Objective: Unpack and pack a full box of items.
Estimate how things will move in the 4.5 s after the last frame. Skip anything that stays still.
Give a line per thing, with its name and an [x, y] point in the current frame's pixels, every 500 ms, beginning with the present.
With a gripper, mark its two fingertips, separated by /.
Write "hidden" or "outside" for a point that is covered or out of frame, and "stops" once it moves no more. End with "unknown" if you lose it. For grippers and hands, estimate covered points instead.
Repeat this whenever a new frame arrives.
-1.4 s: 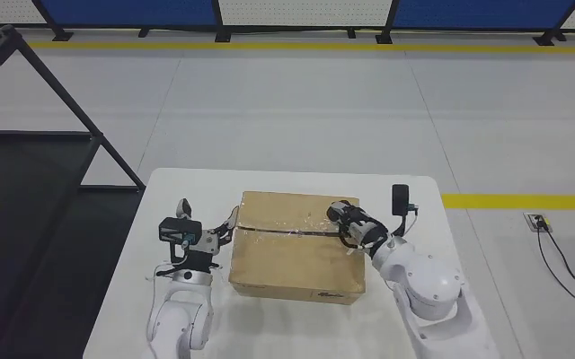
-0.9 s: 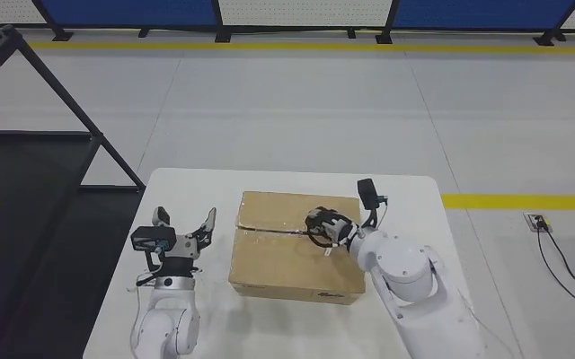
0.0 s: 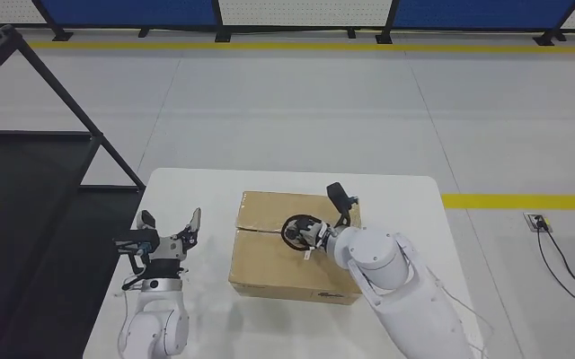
robot's left gripper: [140, 213]/[202, 210] [119, 223]/[181, 214] [116, 224]/[178, 215] [126, 218]/[188, 212] [137, 214]/[198, 210] [141, 212]/[202, 209] [142, 211]/[203, 209] [141, 212]/[202, 209] [140, 213]/[200, 210] [133, 213]/[194, 209]
robot's right gripper: [287, 224]/[288, 224] [261, 223]/[261, 223] [251, 220]/[251, 221] [286, 226]/[287, 226] [319, 229]/[319, 230] [346, 226]/[346, 227] [366, 222]/[366, 223] [375, 223]/[375, 224] [369, 227]/[369, 227] [402, 210]/[402, 210]

